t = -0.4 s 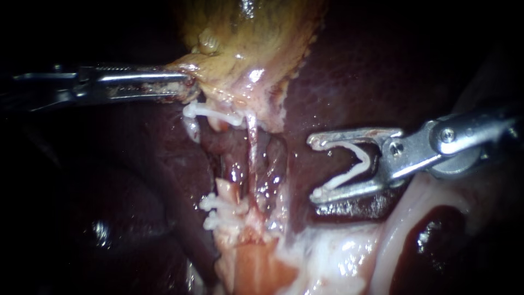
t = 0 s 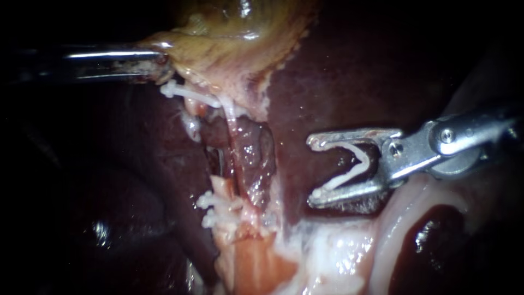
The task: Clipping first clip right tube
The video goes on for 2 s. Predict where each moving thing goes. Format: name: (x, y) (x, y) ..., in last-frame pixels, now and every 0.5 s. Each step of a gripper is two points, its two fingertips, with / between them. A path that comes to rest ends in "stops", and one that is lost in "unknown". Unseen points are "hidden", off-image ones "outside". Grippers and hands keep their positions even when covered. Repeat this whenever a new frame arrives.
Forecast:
white surgical clip: (341, 170) (308, 175) (246, 193) (241, 209) (237, 225)
left gripper: (168, 59)/(170, 75) (158, 57)/(161, 71) (157, 57)/(160, 72) (159, 59)/(161, 74) (161, 60)/(163, 76)
right gripper: (309, 142)/(310, 201) (277, 147)/(278, 204) (217, 169)/(214, 221) (210, 190)/(209, 235) (203, 211)/(205, 249)

